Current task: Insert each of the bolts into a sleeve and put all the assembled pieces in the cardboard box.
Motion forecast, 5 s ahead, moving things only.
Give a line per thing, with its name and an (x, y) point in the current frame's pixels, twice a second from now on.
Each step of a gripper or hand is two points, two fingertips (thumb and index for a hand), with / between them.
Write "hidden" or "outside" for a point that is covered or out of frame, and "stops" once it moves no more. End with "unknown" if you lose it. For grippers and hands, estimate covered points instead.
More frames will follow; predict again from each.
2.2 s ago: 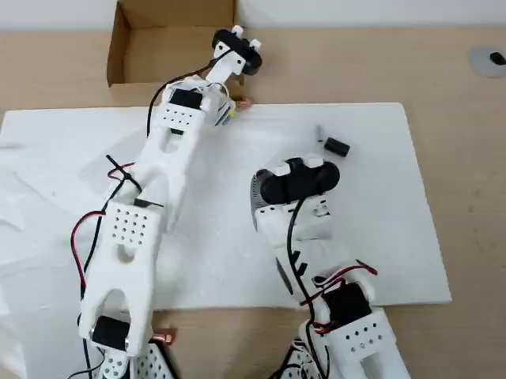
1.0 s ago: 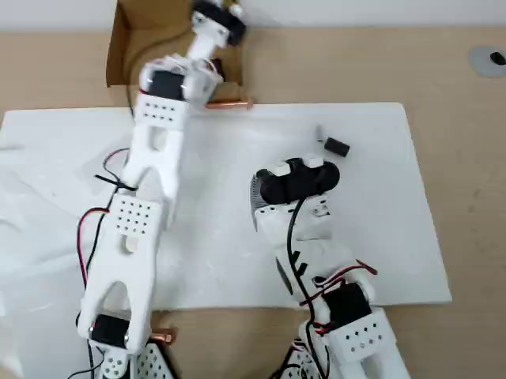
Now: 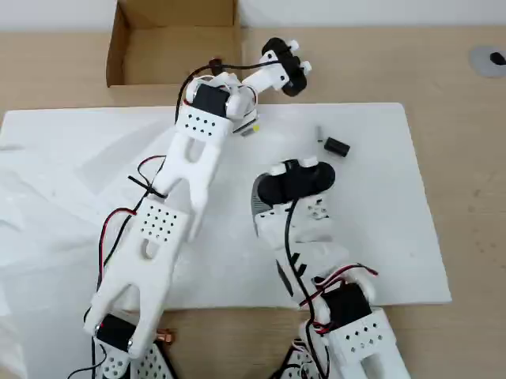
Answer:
copper bolt: (229, 104) (229, 104) (229, 104) (229, 105) (230, 105) hidden hidden (207, 114) (191, 117) (176, 119) (173, 124)
left gripper: (229, 107)/(247, 126) (223, 106)/(236, 127) (216, 105)/(224, 128) (216, 103)/(221, 126) (219, 101)/(225, 124) (219, 109)/(222, 122) (213, 109)/(216, 120) (202, 110)/(206, 119) (186, 114)/(193, 119) (171, 118)/(179, 119) (167, 120)/(178, 119)
right gripper: (262, 174)/(282, 169) (270, 179)/(291, 172) (278, 184)/(301, 176) (287, 188)/(308, 179) (296, 189)/(315, 182) (298, 190)/(315, 183) (298, 190)/(315, 183) (285, 188)/(302, 180) (251, 183)/(267, 171) (217, 177)/(233, 163) (198, 175)/(212, 159)

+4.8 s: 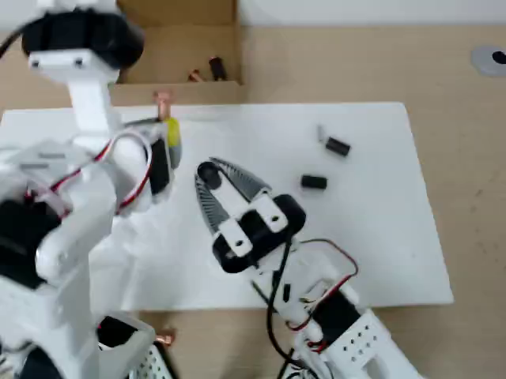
copper bolt: (167, 121) (183, 128) (184, 135) (185, 141) (192, 145) (199, 149) (204, 173) hidden hidden hidden hidden
left gripper: (161, 120)/(172, 119) (176, 119)/(187, 118) (173, 122)/(185, 121) (172, 128)/(184, 127) (180, 132)/(193, 132) (188, 137)/(201, 138) (186, 159)/(209, 160) (136, 171)/(158, 170) (75, 178)/(94, 176) (68, 190)/(84, 187) (77, 207)/(92, 205)
right gripper: (197, 174)/(212, 158) (199, 177)/(212, 160) (198, 178)/(212, 160) (198, 177)/(212, 159) (201, 177)/(212, 158) (203, 177)/(212, 157) (205, 178)/(214, 159) (198, 122)/(210, 108) (188, 52)/(205, 44) (199, 35)/(216, 30) (205, 67)/(222, 57)

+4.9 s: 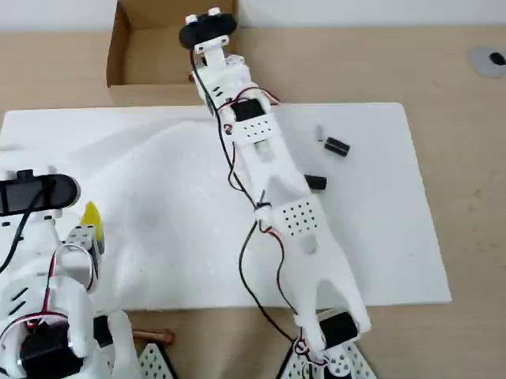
copper bolt: (206, 84) hidden hidden (180, 85) stops
left gripper: (75, 203)/(91, 201) (82, 221)/(98, 220) (89, 213)/(106, 212) (102, 208)/(123, 189) (115, 200)/(142, 155) (121, 189)/(148, 156) (136, 191)/(159, 178) (142, 193)/(160, 190) (142, 197)/(153, 196) (144, 199)/(153, 197) (130, 188)/(139, 185)
right gripper: (205, 63)/(221, 57) (206, 81)/(224, 60) (232, 77)/(252, 56) (268, 75)/(290, 56) (299, 91)/(322, 75) (296, 132)/(326, 112) (291, 177)/(329, 152) (292, 201)/(331, 173) (296, 210)/(332, 180) (296, 211)/(332, 181) (289, 205)/(327, 176)

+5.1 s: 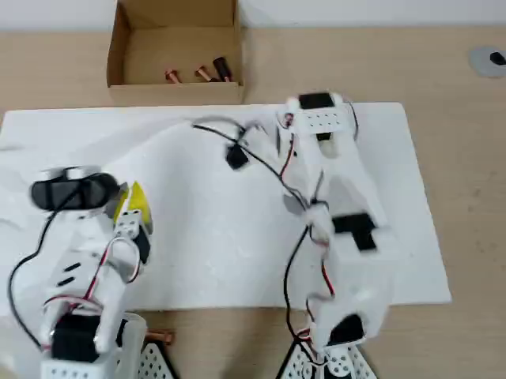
thin white sheet: (99, 245) (99, 245) (99, 245) (99, 245) (99, 245) (99, 245) (99, 245) (99, 245) (104, 227) (107, 217) (107, 217)
left gripper: (126, 185)/(136, 182) (94, 197)/(104, 192) (85, 198)/(94, 193) (92, 207)/(102, 203) (108, 233)/(120, 231) (109, 236)/(122, 235) stops
right gripper: (288, 204)/(326, 175) (291, 199)/(325, 177) (295, 211)/(324, 197) (289, 224)/(319, 209) (283, 243)/(309, 229) stops

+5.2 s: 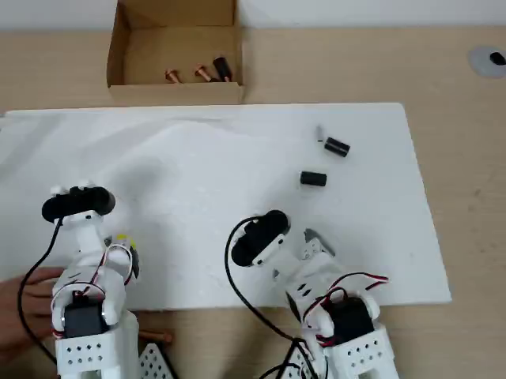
copper bolt: (148, 336) (146, 333) (142, 334) (134, 330) (130, 329) hidden (99, 197) (120, 185) stops
copper bolt: hidden hidden hidden hidden hidden (5, 249) (97, 160) (127, 146) (141, 159) (134, 148) (133, 147)
thin white sheet: (107, 217) (107, 217) (107, 217) (107, 217) (107, 217) (107, 217) (110, 214) (119, 208) stops
hand on the left: outside outside outside outside outside outside (101, 160)/(115, 141) (70, 155)/(107, 148) (96, 169)/(139, 159) (62, 164)/(103, 148) outside
hand on the right: (67, 271)/(85, 288) (107, 304)/(128, 325) (108, 309)/(127, 328) (106, 311)/(126, 327) (104, 313)/(126, 327) outside (75, 195)/(93, 202) (93, 180)/(109, 182) (24, 227)/(47, 244) outside outside

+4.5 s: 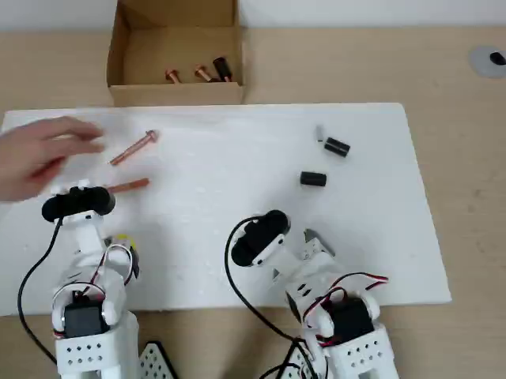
left gripper: (109, 236)/(122, 235) (109, 236)/(122, 235) (109, 236)/(122, 235) (109, 236)/(122, 235) (109, 236)/(122, 235) (109, 236)/(122, 235) (109, 236)/(122, 235) (109, 236)/(122, 235) (98, 225)/(112, 222) (36, 178)/(58, 172) (103, 120)/(128, 126)
right gripper: (281, 244)/(308, 230) (281, 244)/(308, 230) (281, 244)/(308, 230) (281, 244)/(308, 230) (281, 244)/(308, 230) (281, 244)/(308, 230) (281, 244)/(308, 230) (274, 234)/(304, 216) (276, 228)/(311, 210) (291, 180)/(338, 163) (260, 126)/(305, 96)

